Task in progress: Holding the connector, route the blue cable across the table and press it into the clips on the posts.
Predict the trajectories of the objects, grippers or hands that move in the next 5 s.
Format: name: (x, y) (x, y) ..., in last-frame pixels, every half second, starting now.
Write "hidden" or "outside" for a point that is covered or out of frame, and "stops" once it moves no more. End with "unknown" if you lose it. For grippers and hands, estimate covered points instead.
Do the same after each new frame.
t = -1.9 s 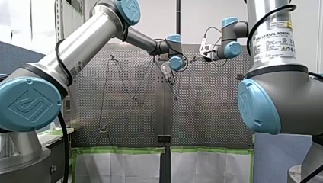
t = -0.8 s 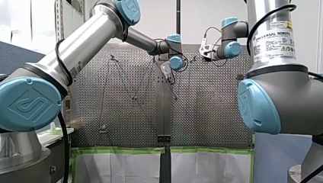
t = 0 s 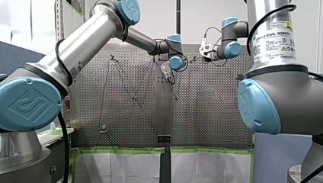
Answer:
robot's left gripper: (182, 61) (182, 61) (182, 67) (182, 67) (178, 64) (183, 75) (182, 66) (179, 60) (176, 88) (165, 114) (156, 133)

